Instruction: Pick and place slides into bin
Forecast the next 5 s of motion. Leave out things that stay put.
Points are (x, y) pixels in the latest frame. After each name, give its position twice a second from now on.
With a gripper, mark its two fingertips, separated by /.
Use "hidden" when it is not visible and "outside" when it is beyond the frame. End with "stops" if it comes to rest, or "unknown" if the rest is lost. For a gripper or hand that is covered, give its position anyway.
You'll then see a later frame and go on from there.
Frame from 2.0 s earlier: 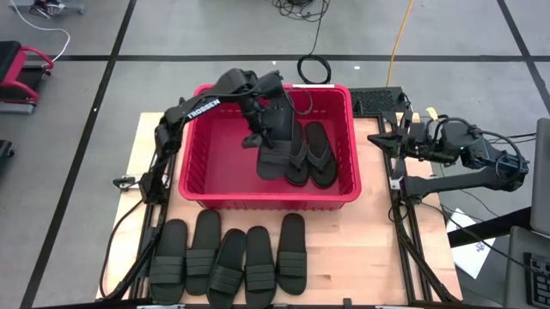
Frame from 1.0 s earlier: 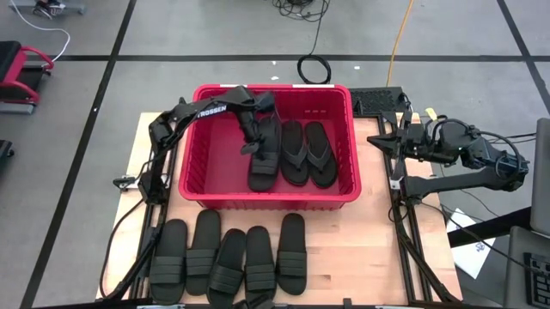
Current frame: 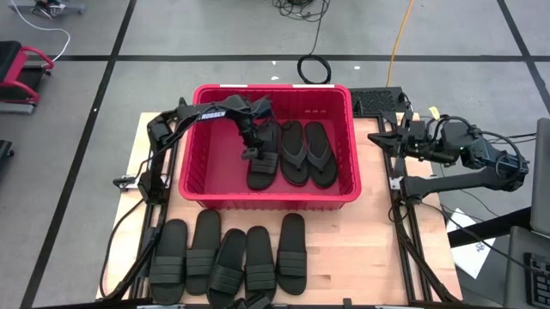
robot's left gripper: (263, 160)/(263, 160) (267, 160)/(267, 160) (267, 159)/(267, 159) (271, 155)/(270, 161) (280, 136)/(278, 145) (267, 158)/(266, 159) (251, 183)/(251, 183) (270, 227)/(270, 227) (294, 262)/(294, 262) (294, 250)/(293, 259) (292, 242)/(290, 261)

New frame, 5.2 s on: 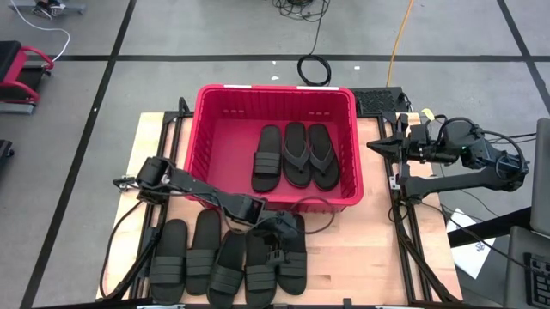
black slide sandal: (292, 254) (292, 254) (297, 258) (291, 236) (259, 164) (240, 135) (237, 136) (239, 142) (240, 153) stops
robot's left gripper: (292, 245)/(290, 264) (291, 250)/(287, 268) (292, 267)/(290, 272) (295, 277)/(295, 278) (268, 180)/(268, 180) (238, 143)/(238, 143) (239, 153)/(239, 153) (236, 151)/(236, 151) (240, 162)/(240, 162) stops
robot's right gripper: (366, 145)/(366, 145) (366, 145)/(366, 145) (366, 145)/(366, 145) (366, 144)/(366, 144) (366, 145)/(366, 145) (366, 143)/(366, 143) (368, 129)/(368, 129) stops

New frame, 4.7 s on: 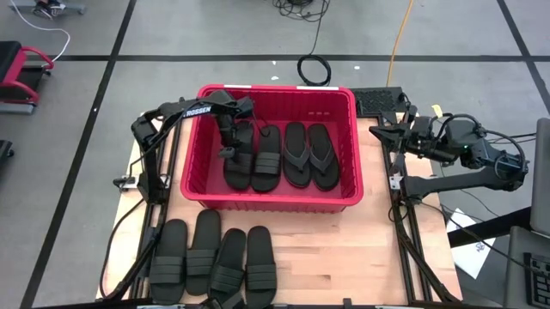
robot's left gripper: (237, 162)/(237, 162) (239, 161)/(239, 161) (240, 163)/(240, 163) (239, 159)/(238, 163) (240, 153)/(238, 162) (241, 134)/(239, 141) (243, 186)/(243, 186) (216, 159)/(216, 159) (185, 142)/(185, 142) (187, 132)/(187, 132) (186, 126)/(186, 127)
robot's right gripper: (369, 129)/(369, 129) (369, 128)/(369, 128) (369, 128)/(369, 128) (369, 129)/(369, 129) (369, 129)/(369, 129) (369, 129)/(369, 129) (368, 129)/(368, 129) (362, 131)/(362, 131) (363, 130)/(363, 130) (355, 150)/(355, 150) (325, 179)/(325, 179)

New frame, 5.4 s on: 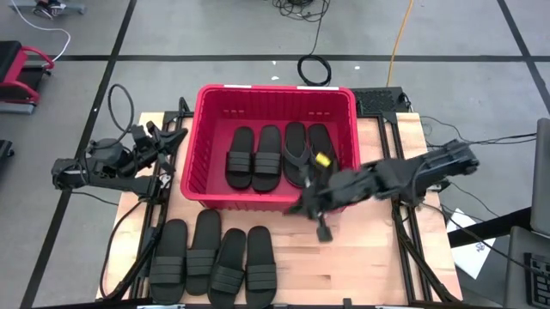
black slide sandal: (260, 267) (260, 267) (260, 267) (260, 267) (260, 267) (261, 266) (277, 230) (293, 193) (323, 140) (327, 140) (324, 149)
robot's left gripper: (188, 130)/(188, 130) (190, 132)/(190, 133) (195, 140)/(195, 140) stops
robot's right gripper: (286, 211)/(286, 211) (294, 267)/(294, 267) (273, 270)/(270, 260) (265, 271)/(264, 258) (263, 279)/(264, 268) (266, 275)/(267, 269) (268, 276)/(268, 276) (290, 241)/(289, 241) (328, 141)/(328, 141) (338, 146)/(338, 146) (330, 158)/(330, 158)

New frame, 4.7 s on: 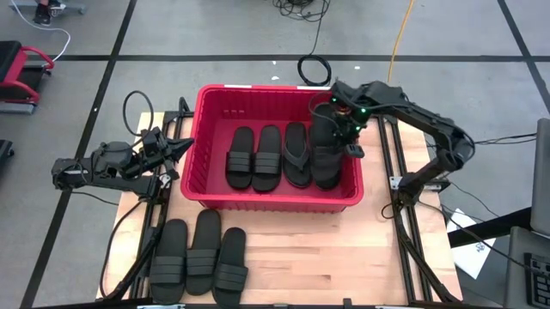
robot's left gripper: (195, 140)/(195, 140) (195, 141)/(195, 141) (196, 142)/(196, 143) (196, 143)/(196, 143) (196, 143)/(196, 143) (196, 142)/(196, 143) (196, 142)/(196, 143) (197, 143)/(197, 144) (198, 146)/(198, 146) (200, 155)/(200, 156) (195, 188)/(195, 189)
robot's right gripper: (333, 152)/(333, 152) (329, 158)/(329, 158) (329, 154)/(329, 154) (331, 151)/(331, 146) (332, 136)/(333, 128) (319, 139)/(319, 130) (315, 185)/(311, 179) (259, 236)/(258, 235) (246, 263)/(244, 258) (241, 264)/(238, 255) (247, 227)/(247, 226)

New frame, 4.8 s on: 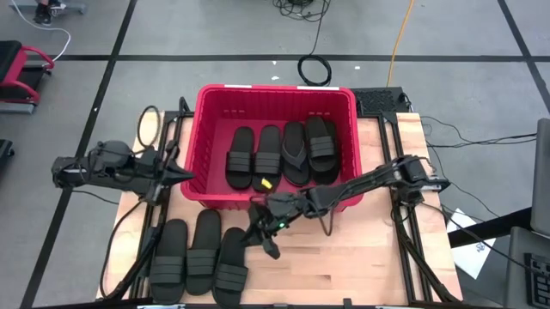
black slide sandal: (230, 268) (230, 268) (230, 268) (230, 268) (230, 268) (230, 268) (231, 263) (230, 253) (237, 226) (265, 175) (288, 133)
robot's left gripper: (194, 177)/(194, 178) (208, 221)/(208, 221) (228, 260)/(228, 262) (221, 283)/(212, 301) (229, 283)/(218, 307) (233, 276)/(227, 294) (233, 274)/(232, 279) (234, 265)/(234, 265) (245, 233)/(245, 233) (290, 150)/(290, 151) (309, 126)/(309, 126)
robot's right gripper: (238, 246)/(238, 243) (269, 197)/(269, 196) (314, 181)/(314, 181) (321, 180)/(321, 180) (319, 185)/(319, 185) (323, 195)/(323, 195) (327, 195)/(327, 195) (326, 194)/(326, 194) (326, 194)/(326, 194) (334, 183)/(334, 183) (343, 161)/(343, 161)

